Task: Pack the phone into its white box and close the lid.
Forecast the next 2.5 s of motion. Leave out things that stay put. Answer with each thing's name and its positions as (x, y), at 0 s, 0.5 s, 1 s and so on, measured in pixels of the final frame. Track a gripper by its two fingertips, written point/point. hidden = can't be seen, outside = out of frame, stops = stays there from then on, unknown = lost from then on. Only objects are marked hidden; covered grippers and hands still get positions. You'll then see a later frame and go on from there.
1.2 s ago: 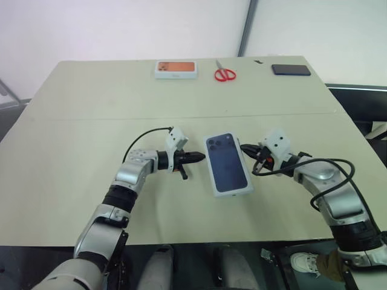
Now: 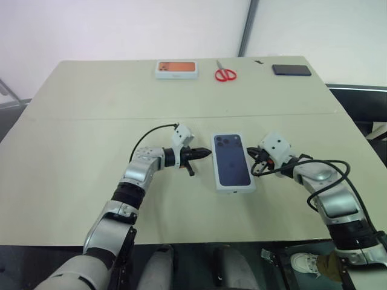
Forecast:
left gripper: (212, 151)/(212, 152) (217, 147)/(217, 149) (224, 142)/(224, 144) (202, 147)/(206, 154) (170, 142)/(180, 157) (146, 143)/(161, 160)
right gripper: (247, 149)/(247, 150) (241, 151)/(240, 152) (233, 153)/(232, 154) (236, 152)/(232, 160) (243, 138)/(232, 155) (252, 140)/(239, 161)

